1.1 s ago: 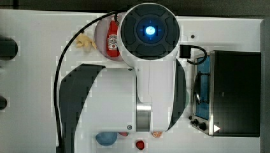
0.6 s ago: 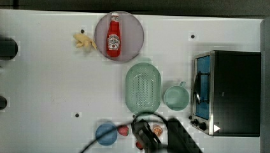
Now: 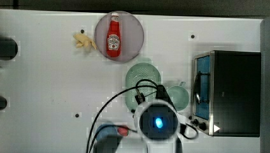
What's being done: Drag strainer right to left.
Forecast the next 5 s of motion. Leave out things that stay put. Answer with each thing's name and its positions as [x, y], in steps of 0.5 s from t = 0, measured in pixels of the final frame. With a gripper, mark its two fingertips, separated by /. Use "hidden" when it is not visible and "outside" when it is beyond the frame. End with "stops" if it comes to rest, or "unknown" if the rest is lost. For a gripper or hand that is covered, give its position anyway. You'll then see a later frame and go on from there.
green oval strainer: [143, 88] [143, 88] [143, 88] [142, 88] [136, 89] [125, 88] [114, 87] [103, 87] [91, 86] [78, 86] [65, 85]
gripper: [152, 126]/[142, 104] [143, 113]/[138, 94] [140, 96]/[138, 77] [132, 105]/[131, 89] [125, 101]/[123, 85] [114, 100]/[115, 83] [101, 101]/[100, 83] [90, 99]/[91, 82] [71, 93]/[72, 76] [62, 95]/[63, 78] [53, 98]/[55, 81]

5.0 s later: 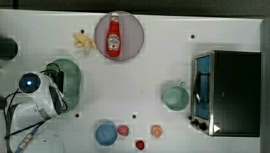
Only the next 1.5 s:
green oval strainer: [64, 85] [59, 85] stops
gripper: [53, 97]/[55, 80] [47, 96]/[47, 79] [53, 100]/[51, 82] [89, 63]/[77, 38]

